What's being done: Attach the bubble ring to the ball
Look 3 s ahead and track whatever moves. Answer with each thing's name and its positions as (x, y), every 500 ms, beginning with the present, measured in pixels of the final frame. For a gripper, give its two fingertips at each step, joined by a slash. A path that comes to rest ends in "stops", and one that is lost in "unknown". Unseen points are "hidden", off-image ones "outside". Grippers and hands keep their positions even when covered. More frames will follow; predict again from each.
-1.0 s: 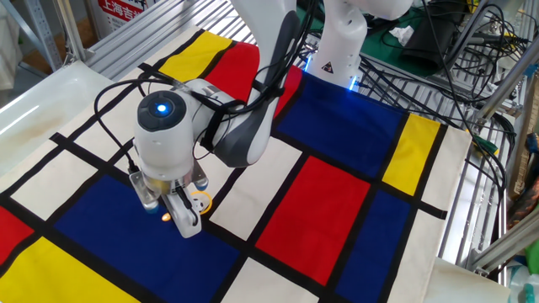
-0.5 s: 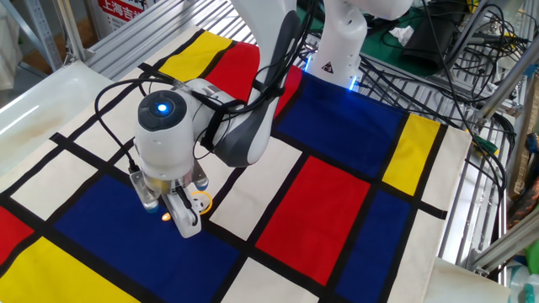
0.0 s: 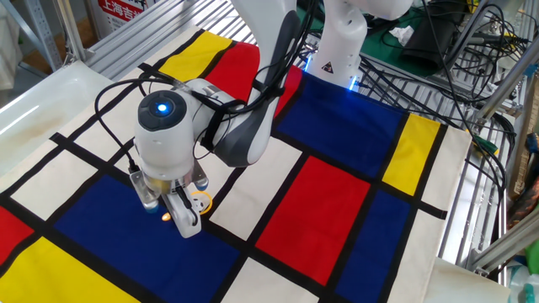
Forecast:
gripper: (173, 214)/(174, 217) (173, 214)/(174, 217) (173, 214)/(174, 217) (173, 214)/(174, 217) (166, 200)/(182, 230) (168, 197)/(185, 226) (175, 186)/(198, 212)

